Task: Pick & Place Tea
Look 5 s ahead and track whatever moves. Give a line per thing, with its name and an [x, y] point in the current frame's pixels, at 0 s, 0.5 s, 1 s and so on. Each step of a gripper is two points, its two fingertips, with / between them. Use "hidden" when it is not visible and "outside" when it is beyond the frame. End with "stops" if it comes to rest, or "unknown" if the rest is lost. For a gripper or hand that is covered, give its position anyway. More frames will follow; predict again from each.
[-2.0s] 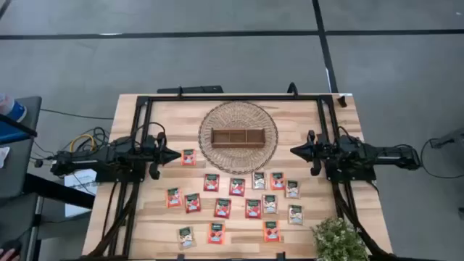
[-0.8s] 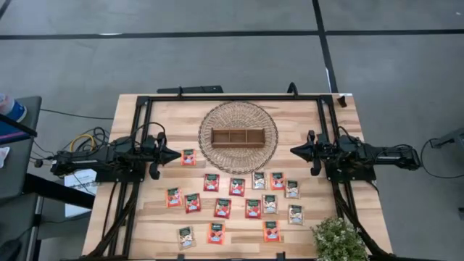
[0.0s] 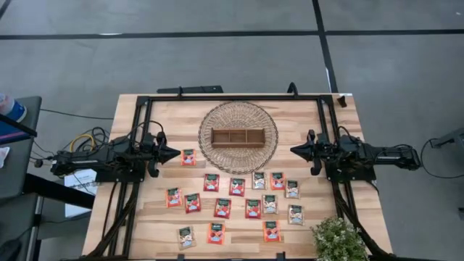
robot's right gripper: [290, 149]/[290, 149] [291, 145]/[291, 145] [303, 158]/[303, 158] [303, 184]/[303, 184] [296, 191]/[298, 185] [295, 188]/[296, 176] [293, 187]/[293, 176] [293, 188]/[293, 176] [293, 183]/[293, 180] [295, 182]/[295, 182] [286, 170]/[286, 170]

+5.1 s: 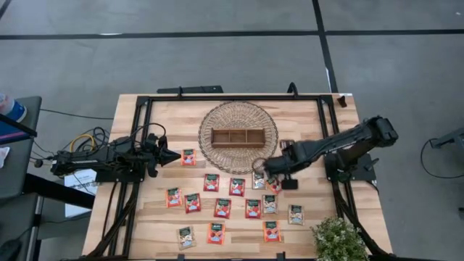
robot's right gripper: [281, 164]/[281, 164] [267, 122]/[267, 122] [254, 119]/[254, 119] [259, 124]/[259, 124] [256, 124]/[256, 124] [258, 125]/[258, 125] stops

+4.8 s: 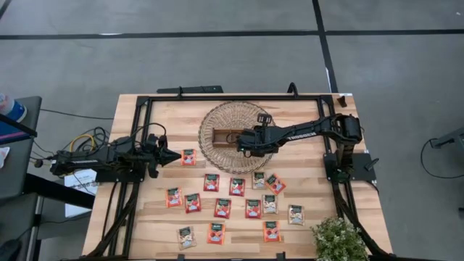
robot's right gripper: [258, 129]/[258, 129] [258, 129]/[259, 127] [258, 129]/[258, 126] [257, 129]/[257, 126] [257, 126]/[257, 123] [260, 127]/[260, 124] [277, 156]/[278, 153] [296, 208]/[296, 204] [294, 223]/[293, 214] [296, 221]/[295, 208] [296, 220]/[295, 207]

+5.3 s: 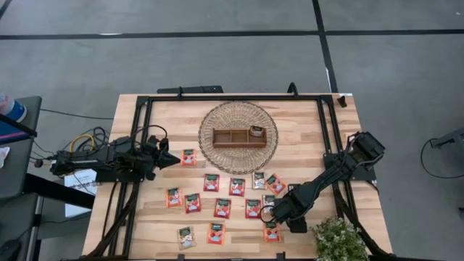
robot's right gripper: [295, 218]/[295, 208] [294, 214]/[294, 210] [294, 211]/[295, 209] [297, 207]/[297, 207] [297, 199]/[297, 199] [279, 165]/[279, 165] [271, 127]/[271, 127] [258, 119]/[258, 119] [257, 122]/[257, 122] [257, 124]/[257, 124] [259, 126]/[259, 126]

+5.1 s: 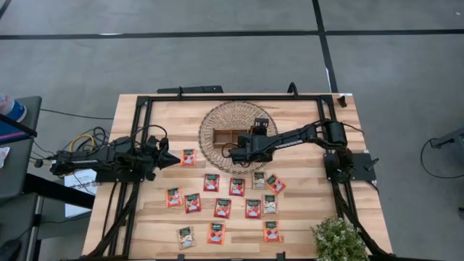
robot's right gripper: [258, 126]/[258, 126] [258, 124]/[258, 124] [257, 124]/[257, 124] [258, 124]/[258, 124] [257, 126]/[258, 123] [257, 122]/[257, 119] [262, 133]/[262, 129] [273, 168]/[273, 164] [270, 176]/[270, 171] [264, 183]/[264, 172] [261, 185]/[261, 175]

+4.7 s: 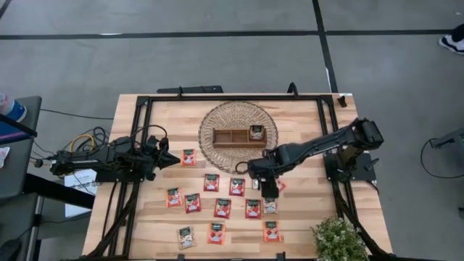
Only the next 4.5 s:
robot's right gripper: [262, 184]/[263, 173] [262, 185]/[262, 175] [260, 184]/[260, 174] [259, 185]/[260, 176] [260, 183]/[261, 178] [261, 182]/[261, 181] [260, 179]/[260, 179] [256, 165]/[256, 165] [257, 127]/[257, 127] [254, 125]/[254, 125]

